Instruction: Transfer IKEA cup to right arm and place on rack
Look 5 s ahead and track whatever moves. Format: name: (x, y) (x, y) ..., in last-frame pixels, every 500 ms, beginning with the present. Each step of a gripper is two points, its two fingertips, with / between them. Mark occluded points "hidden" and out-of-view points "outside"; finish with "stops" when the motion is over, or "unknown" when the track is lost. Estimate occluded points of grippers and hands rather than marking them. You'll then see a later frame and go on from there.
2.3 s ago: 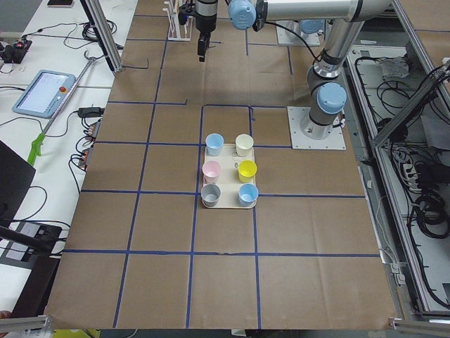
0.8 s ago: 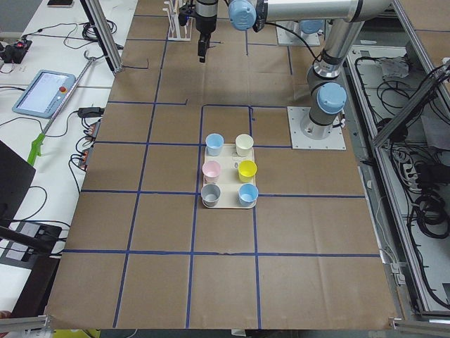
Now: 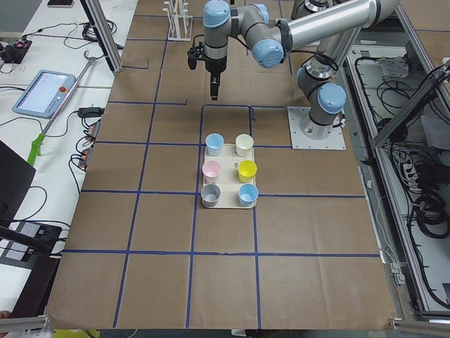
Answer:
light blue cup: (214, 144) (214, 144) (214, 144) (214, 144) (214, 144) (214, 145) (214, 145) (214, 146) (213, 144) (204, 134) (194, 123)
robot's left gripper: (215, 99)/(216, 83) (219, 124)/(219, 107) (212, 131)/(213, 115) (206, 134)/(208, 117) (209, 137)/(211, 120) (215, 141)/(216, 125) (215, 144)/(215, 128) (215, 145)/(215, 131) (215, 141)/(215, 140) (212, 135)/(212, 134) (196, 117)/(196, 117)

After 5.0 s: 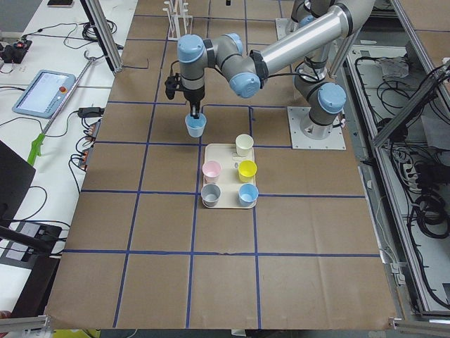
light blue cup: (195, 125) (182, 103) (168, 82) (171, 64) (175, 46) (181, 36) (186, 35) stops
robot's left gripper: (198, 120)/(198, 119) (181, 94)/(181, 94) (169, 72)/(169, 71) (171, 58)/(171, 58) (182, 36)/(183, 36) (191, 33)/(192, 33) stops
robot's right gripper: (229, 8)/(227, 0) (217, 7)/(218, 4) (207, 10)/(209, 12) (191, 7)/(194, 17) (189, 11)/(194, 25) (193, 20)/(200, 35) (192, 21)/(200, 37) (189, 20)/(197, 37) (184, 20)/(191, 38) (178, 24)/(186, 42) (178, 26)/(186, 44)

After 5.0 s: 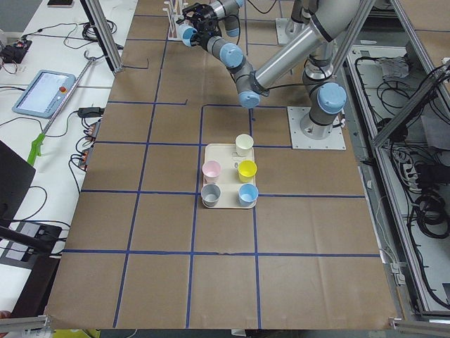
light blue cup: (188, 36) (188, 36) (188, 36) (188, 35) (187, 33) (185, 30) (179, 19) (173, 8) (169, 2) (166, 1) (163, 0)
robot's left gripper: (195, 33)/(195, 33) (195, 33)/(195, 33) (194, 33)/(195, 33) (191, 34)/(197, 32) (188, 35)/(201, 29) (179, 48)/(195, 38) (174, 64)/(186, 50) (171, 73)/(178, 55) (183, 70)/(185, 54) (201, 61)/(201, 46) (208, 62)/(207, 48)
robot's right gripper: (178, 26)/(186, 44) (179, 30)/(185, 45) (178, 31)/(184, 44) (179, 31)/(184, 43) (178, 31)/(184, 43) (176, 27)/(181, 39) (169, 12)/(172, 22) (164, 3)/(165, 5) outside outside outside

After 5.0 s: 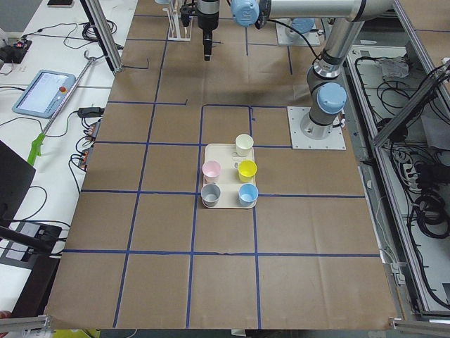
light blue cup: (163, 0) (164, 3) (165, 6) (166, 11) (167, 16) stops
cream cup: (244, 145) (244, 145) (244, 145) (244, 145) (244, 145) (244, 145) (244, 145) (245, 146) (247, 147) (238, 143) (223, 130)
robot's left gripper: (207, 61)/(207, 47) (219, 75)/(217, 60) (236, 100)/(234, 84) (248, 120)/(247, 103) (250, 130)/(249, 112) (248, 137)/(247, 121) (247, 144)/(246, 128) (248, 146)/(247, 130) (247, 143)/(247, 139) (240, 141)/(240, 141) (224, 126)/(224, 125)
robot's right gripper: outside (155, 2)/outside (157, 8)/(157, 2) (158, 10)/(159, 3) (158, 7)/outside outside outside outside outside outside/(177, 7) outside/(178, 13)

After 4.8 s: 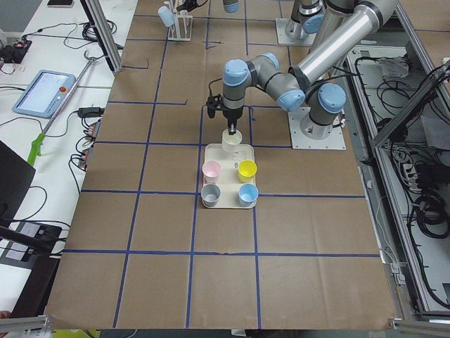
cream cup: (231, 140) (210, 117) (188, 95) (169, 76) (165, 64) (172, 50) (177, 44) (182, 38) (186, 34) stops
robot's left gripper: (232, 135)/(232, 134) (209, 111)/(209, 111) (190, 89)/(190, 88) (174, 72)/(174, 72) (170, 58)/(171, 58) (179, 48)/(180, 47) (190, 43)/(191, 43) (194, 39)/(194, 38) (194, 33)/(194, 33) stops
robot's right gripper: outside/(178, 11) outside/(178, 14) (173, 1)/(178, 17) (174, 5)/(179, 21) (177, 15)/(183, 33) (177, 15)/(184, 33) (177, 15)/(184, 34) (177, 16)/(184, 34) (179, 21)/(186, 38) (178, 19)/(185, 37) (176, 17)/(183, 35)

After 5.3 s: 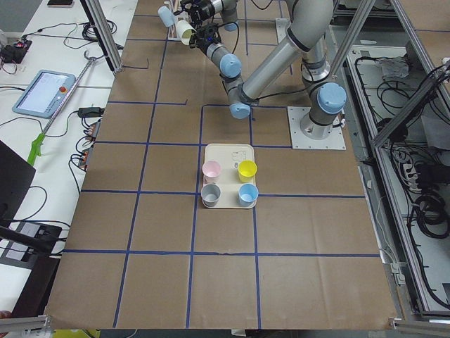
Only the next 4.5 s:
robot's left gripper: (193, 32)/(194, 32) (193, 32)/(194, 32) (193, 32)/(194, 32) (193, 32)/(194, 31) (193, 32)/(194, 31) (193, 32)/(194, 31) (193, 32)/(194, 31) (191, 32)/(196, 30) (186, 36)/(200, 29) (179, 51)/(195, 40)
robot's right gripper: (176, 17)/(183, 36) (176, 19)/(182, 37) (177, 22)/(183, 39) (178, 24)/(184, 41) (177, 26)/(184, 41) stops

